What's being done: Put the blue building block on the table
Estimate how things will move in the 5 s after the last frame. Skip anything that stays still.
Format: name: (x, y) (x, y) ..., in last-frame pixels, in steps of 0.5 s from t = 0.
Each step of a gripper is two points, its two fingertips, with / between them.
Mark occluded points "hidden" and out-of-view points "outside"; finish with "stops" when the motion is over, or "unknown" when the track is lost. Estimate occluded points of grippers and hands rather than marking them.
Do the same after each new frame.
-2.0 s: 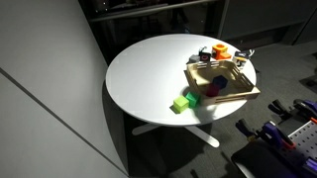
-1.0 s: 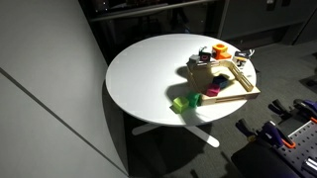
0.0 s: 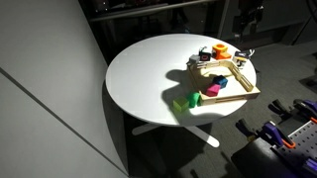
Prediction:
black robot gripper: (238, 42)/(253, 33) (228, 51)/(242, 42) (225, 53)/(239, 45) (224, 55)/(238, 46) (222, 58)/(236, 50) (217, 66)/(230, 58) (214, 73)/(227, 64) (213, 78)/(227, 69) (212, 80)/(226, 71) (211, 83)/(226, 74) (211, 83)/(225, 75)

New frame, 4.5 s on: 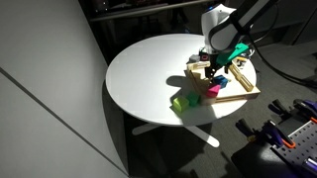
blue block: (220, 82) (220, 82) (219, 82) (221, 78) (223, 74) (229, 71) (243, 70) (257, 72) (265, 70) stops
black robot gripper: (212, 83)/(226, 74) (211, 83)/(225, 75) (212, 83)/(220, 78) (214, 78)/(222, 73) (217, 73)/(225, 68) (222, 69)/(231, 64) (235, 68)/(244, 63) (249, 69)/(260, 65) (256, 68)/(268, 64) stops

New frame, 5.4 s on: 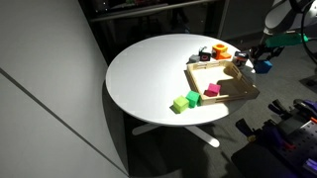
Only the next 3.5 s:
blue block: (263, 67) (258, 68) (253, 70) stops
black robot gripper: (255, 65)/(267, 61) (249, 66)/(264, 62) (243, 67)/(260, 62) (236, 68)/(252, 63) (231, 69)/(246, 64) (230, 68)/(244, 63) (226, 62)/(241, 57) (223, 57)/(239, 51)

